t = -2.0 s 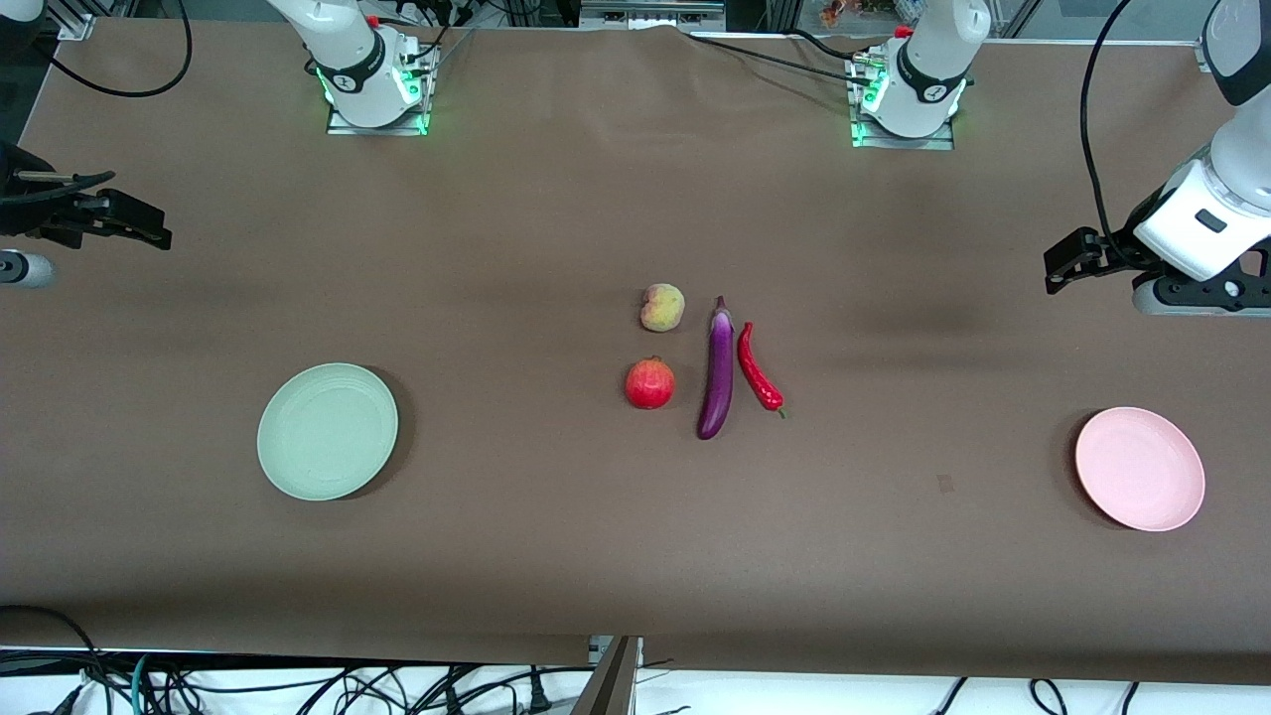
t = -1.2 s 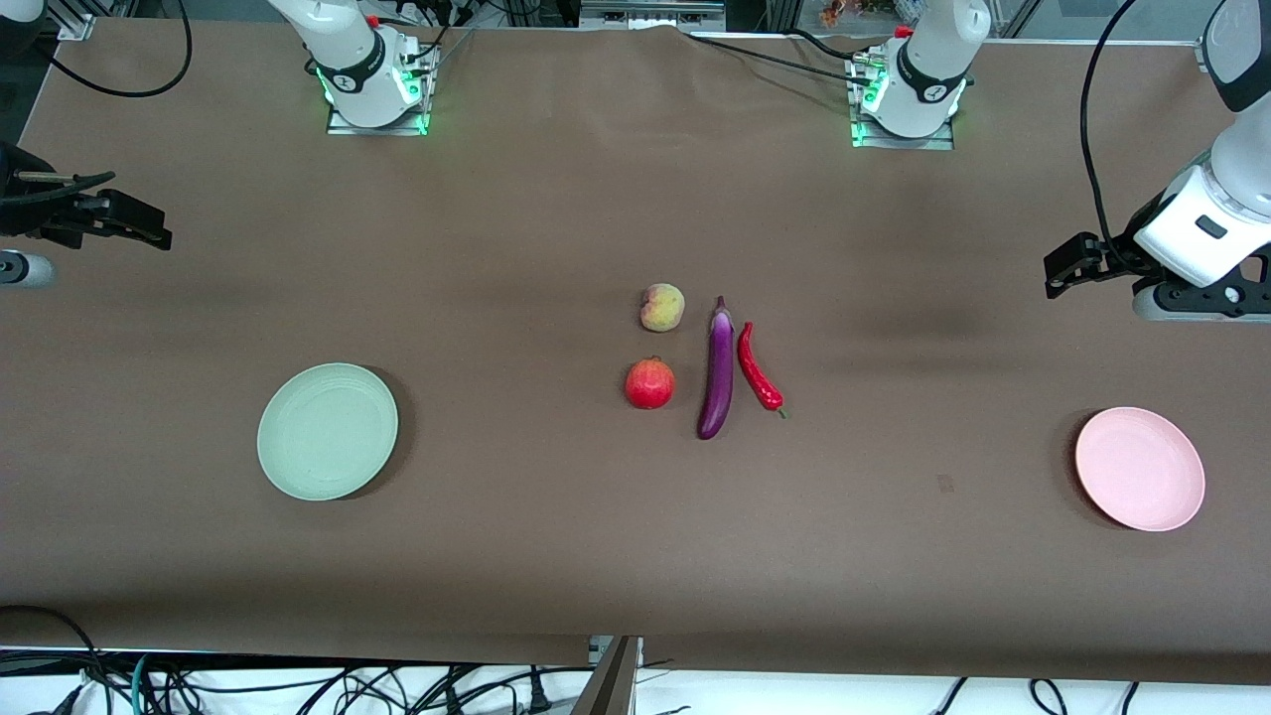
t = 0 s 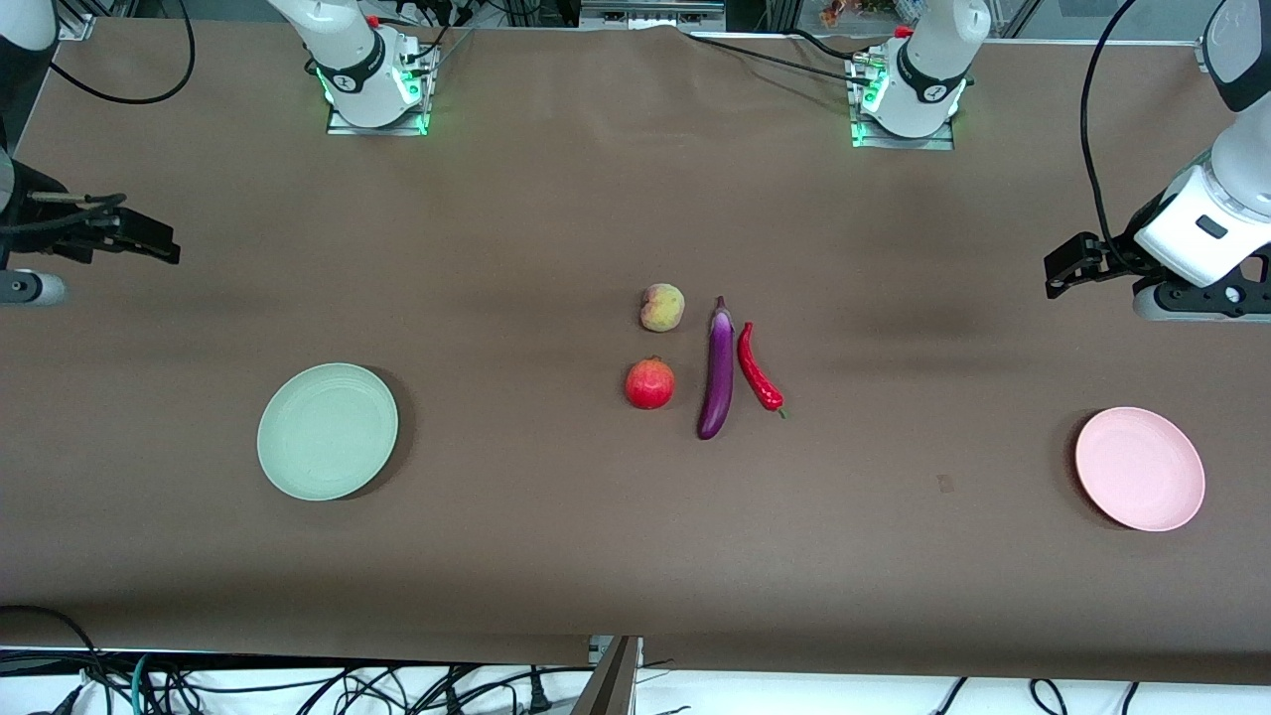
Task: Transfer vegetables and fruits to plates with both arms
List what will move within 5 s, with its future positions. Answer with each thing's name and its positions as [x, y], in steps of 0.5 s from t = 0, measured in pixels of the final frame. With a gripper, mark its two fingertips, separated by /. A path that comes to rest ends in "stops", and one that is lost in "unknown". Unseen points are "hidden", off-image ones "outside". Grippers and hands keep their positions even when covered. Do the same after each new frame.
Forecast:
yellow-pink peach: [661, 306] [661, 306] [661, 306] [661, 306] [661, 306] [661, 306] [661, 306] [661, 306] [661, 306] [636, 329] [497, 372]
robot's left gripper: [1052, 290]/[1132, 292] [1052, 290]/[1132, 292] [1052, 290]/[1132, 292] [1052, 290]/[1132, 292] [1051, 290]/[1131, 292] [1049, 290]/[1129, 292] [1048, 290]/[1127, 292] [1048, 290]/[1127, 292] [1048, 290]/[1127, 292] [1037, 283]/[1116, 286] [927, 310]/[997, 316]
robot's right gripper: [95, 257]/[174, 258] [134, 284]/[209, 282] [215, 303]/[286, 300] [369, 325]/[434, 331] [518, 337]/[575, 351] [610, 323]/[662, 338] [631, 312]/[681, 326] [637, 304]/[686, 316] [643, 307]/[680, 315] [626, 322]/[663, 330] [475, 375]/[517, 380]

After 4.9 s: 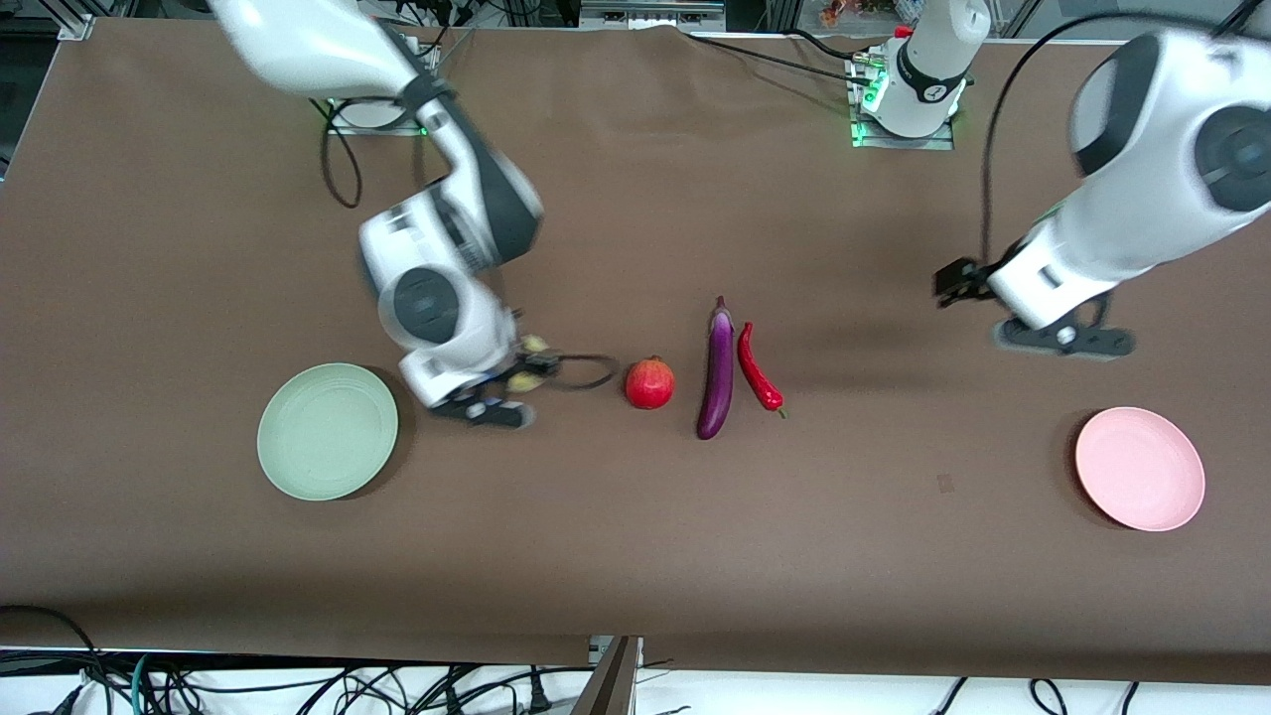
yellow-pink peach: [526, 365] [314, 416] [303, 423] [299, 429] stops
red pomegranate: [649, 383] [649, 383] [649, 383] [649, 383] [649, 383] [649, 383] [649, 383] [649, 383] [649, 383] [640, 396] [577, 424]
red chili pepper: [759, 371] [759, 371] [791, 371] [825, 370] [862, 370] [1061, 400] [1130, 446] [1135, 467] stops
robot's left gripper: [946, 299]/[1017, 307] [824, 384]/[883, 376] [753, 401]/[798, 387] [760, 395]/[775, 391] [849, 406]/[866, 402] [1048, 426]/[1066, 427] [1130, 459]/[1149, 466] [1121, 479]/[1145, 489] [1099, 463]/[1160, 491] [1023, 431]/[1082, 451] [885, 411]/[940, 418]
robot's right gripper: [502, 364]/[544, 370] [293, 421]/[333, 419] [274, 438]/[311, 434] [259, 443]/[308, 438] [288, 448]/[340, 444] [415, 424]/[466, 432] [552, 406]/[602, 420] [603, 387]/[652, 402] [624, 377]/[673, 389] [630, 381]/[671, 391] [580, 416]/[623, 427]

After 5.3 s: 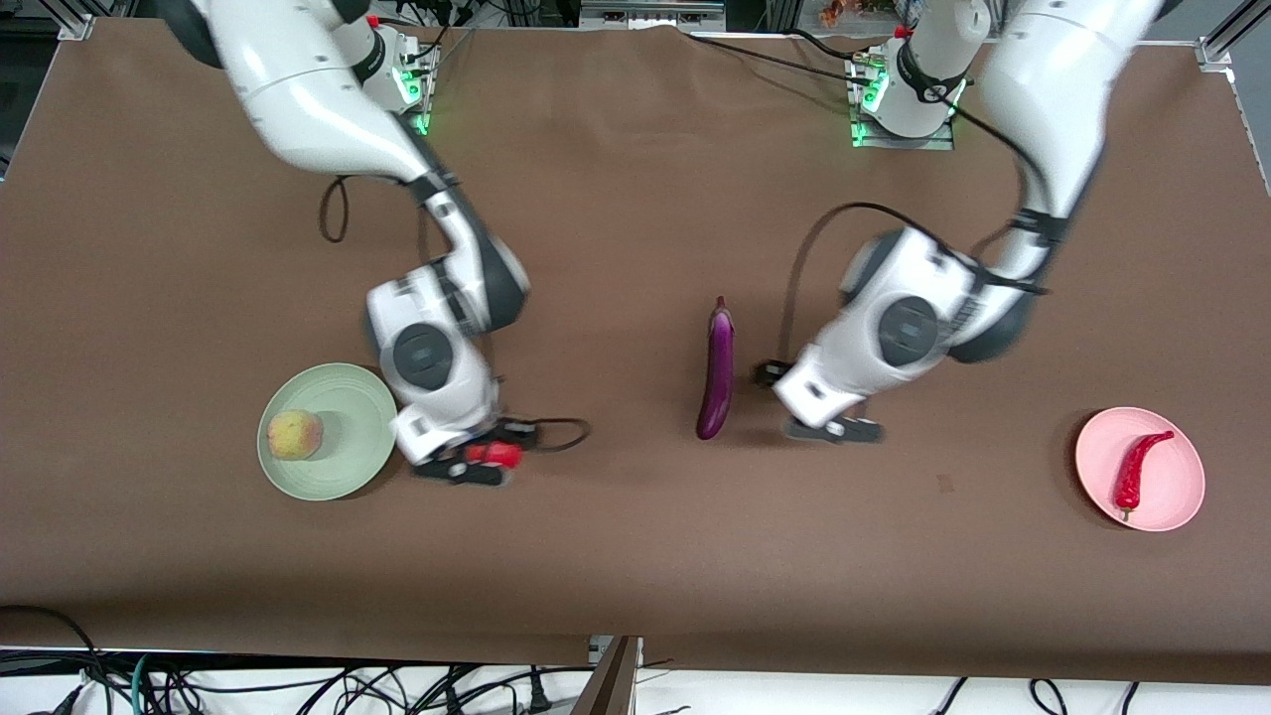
red pomegranate: [498, 449] [405, 442] [335, 437] stops
purple eggplant: [717, 369] [719, 371] [739, 377] [834, 402] [999, 420] [1127, 427] [1130, 435] [1130, 442] stops
robot's left gripper: [763, 381]/[819, 385] [703, 378]/[755, 379] [715, 381]/[736, 381] [805, 404]/[828, 402] [1006, 423]/[1031, 429] [1118, 432]/[1142, 441] [1117, 441]/[1139, 451] [1116, 438]/[1156, 455] [1115, 431]/[1176, 458] [1108, 387]/[1176, 417] [1070, 352]/[1145, 380]
robot's right gripper: [470, 440]/[517, 446] [347, 441]/[395, 438] [309, 427]/[355, 422] [296, 436]/[353, 431] [200, 412]/[269, 408] [137, 359]/[217, 350] [98, 284]/[183, 277] [109, 254]/[191, 248] stops

